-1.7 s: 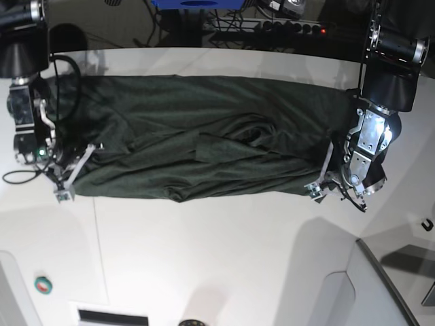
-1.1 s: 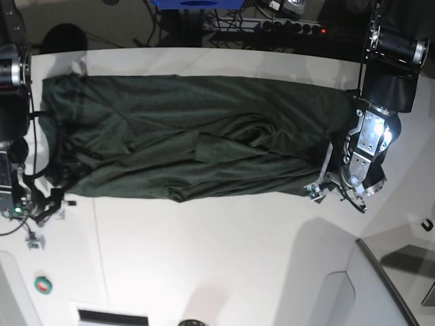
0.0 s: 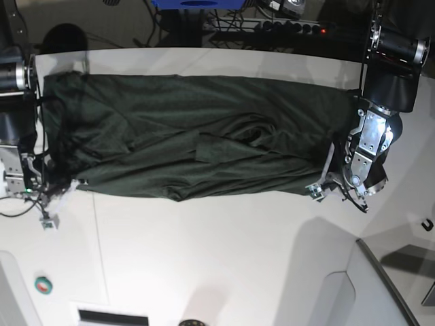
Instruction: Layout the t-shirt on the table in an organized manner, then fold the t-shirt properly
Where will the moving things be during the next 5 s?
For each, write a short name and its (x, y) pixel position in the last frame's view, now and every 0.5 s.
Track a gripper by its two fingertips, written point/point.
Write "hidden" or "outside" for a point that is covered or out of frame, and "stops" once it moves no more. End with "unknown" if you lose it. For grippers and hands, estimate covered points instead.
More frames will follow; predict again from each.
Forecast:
dark green t-shirt: (197, 134) (200, 137) (200, 134) (201, 127) (203, 122) (202, 121) (201, 120) (201, 115) (202, 112) (204, 111) (206, 111)
robot's left gripper: (338, 173)/(338, 172) (347, 183)/(347, 183) (360, 187)/(360, 186) (358, 132)/(358, 132) (364, 126)/(364, 126) (361, 114)/(361, 114) (363, 129)/(362, 129) (326, 133)/(325, 133) (351, 126)/(351, 126) (345, 127)/(345, 127) (335, 105)/(335, 105)
robot's right gripper: (69, 194)/(68, 194) (67, 200)/(66, 200) (56, 197)/(56, 198) (69, 156)/(68, 156) (54, 153)/(53, 153) (50, 151)/(50, 151) (48, 141)/(48, 141) (44, 156)/(43, 156) (49, 130)/(48, 130) (59, 119)/(46, 121) (91, 102)/(90, 103)

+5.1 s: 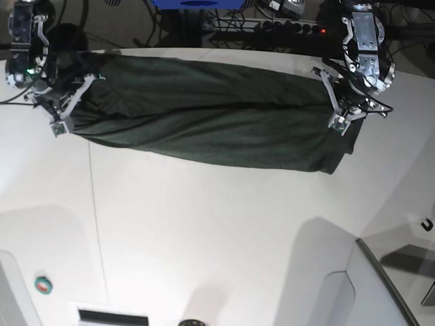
dark green t-shirt: (206, 111) (206, 136) (204, 134) (205, 134) (205, 132) (205, 130) (204, 130) (201, 131) stops
robot's left gripper: (335, 106)/(335, 106) (337, 119)/(337, 118) (350, 116)/(350, 115) (350, 114)/(350, 114) (348, 110)/(348, 110) (349, 112)/(349, 112) (342, 129)/(342, 129) (346, 127)/(346, 127) (380, 136)/(379, 136) (381, 127)/(357, 134) (338, 135)/(329, 137)
robot's right gripper: (89, 105)/(88, 105) (86, 146)/(85, 146) (86, 148)/(73, 151) (82, 158)/(81, 158) (83, 129)/(82, 130) (81, 129)/(73, 131) (77, 139)/(76, 139) (65, 156)/(64, 156) (57, 165)/(56, 166) (60, 160)/(59, 160) (60, 155)/(59, 155)

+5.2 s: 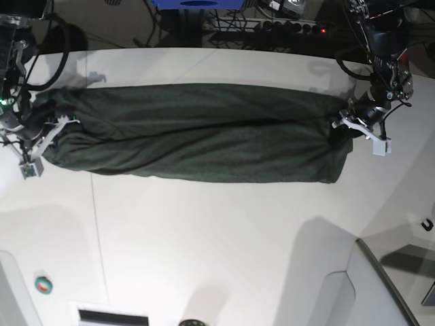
dark green t-shirt: (198, 132) (232, 135) (211, 134) (198, 134) stops
robot's left gripper: (335, 140)/(333, 140) (375, 145)/(373, 146) (313, 148)/(310, 147) (248, 151)/(245, 150) (240, 143)/(237, 141) (231, 147)/(212, 114) (285, 140)/(285, 140) (286, 126)/(286, 126) (271, 147)/(271, 147) (238, 183)/(238, 183) (380, 131)/(380, 131)
robot's right gripper: (61, 150)/(60, 150) (65, 143)/(64, 143) (67, 145)/(66, 145) (68, 144)/(67, 145) (67, 145)/(66, 146) (67, 148)/(66, 148) (67, 148)/(66, 148) (71, 150)/(70, 150) (71, 151)/(70, 151) (73, 150)/(72, 151) (207, 136)/(200, 144)

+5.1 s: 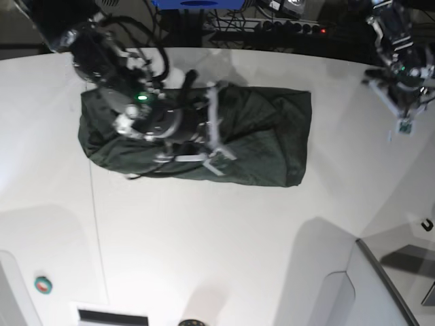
robot's left gripper: (400, 106)/(400, 106) (413, 65)/(413, 65) (411, 63)/(411, 63) (411, 64)/(411, 64) (411, 65)/(411, 65) (411, 65)/(411, 65) (409, 69)/(409, 69) (384, 107)/(384, 107) (357, 121)/(357, 121) (325, 147)/(325, 147) (302, 151)/(302, 151)
robot's right gripper: (230, 132)/(223, 140) (297, 118)/(282, 138) (282, 127)/(272, 139) (271, 134)/(271, 135) (244, 172)/(243, 172) (241, 180)/(229, 192) (162, 200)/(160, 200) (89, 155)/(62, 151) (101, 141)/(79, 137) (123, 141)/(101, 138) (141, 141)/(119, 138)

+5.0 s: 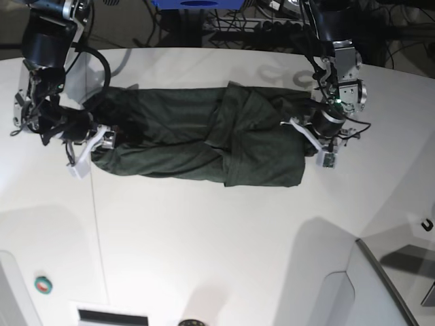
dark green t-shirt: (200, 134) (198, 135) (164, 145) (174, 146) (179, 146) stops
robot's left gripper: (302, 151)/(302, 151) (287, 155)/(287, 155) (236, 161)/(236, 161) (226, 166)/(226, 166) (228, 175)/(228, 175) (271, 154)/(271, 154) (377, 128)/(377, 128) (408, 111)/(407, 111) (405, 101)/(405, 101) stops
robot's right gripper: (141, 141)/(119, 138) (128, 140)/(125, 140) (114, 162)/(110, 163) (163, 163)/(158, 164) (176, 164)/(172, 164) (200, 166)/(188, 168) (243, 141)/(225, 150) (208, 149)/(202, 152) (258, 110)/(234, 124) (239, 123)/(214, 131) (230, 120)/(228, 121)

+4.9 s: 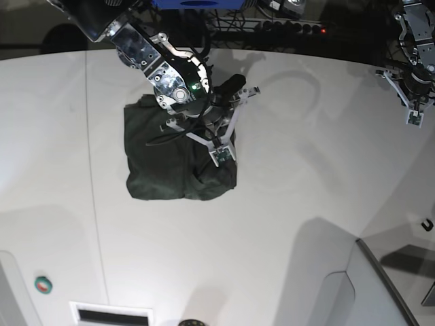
robot's left gripper: (406, 103)/(405, 103) (406, 103)/(406, 103) (406, 103)/(405, 103) (405, 102)/(405, 102) (405, 102)/(405, 102) (405, 102)/(405, 102) (404, 99)/(404, 99) (402, 96)/(402, 96) (398, 99)/(398, 99) stops
robot's right gripper: (230, 125)/(228, 125) (238, 96)/(236, 97) (248, 105)/(224, 116) (243, 108)/(225, 117) (237, 109)/(218, 118) (234, 111)/(234, 111) (234, 98)/(231, 99) (256, 140)/(240, 148) (239, 194)/(225, 203) (243, 183)/(223, 196) (233, 185)/(221, 192)

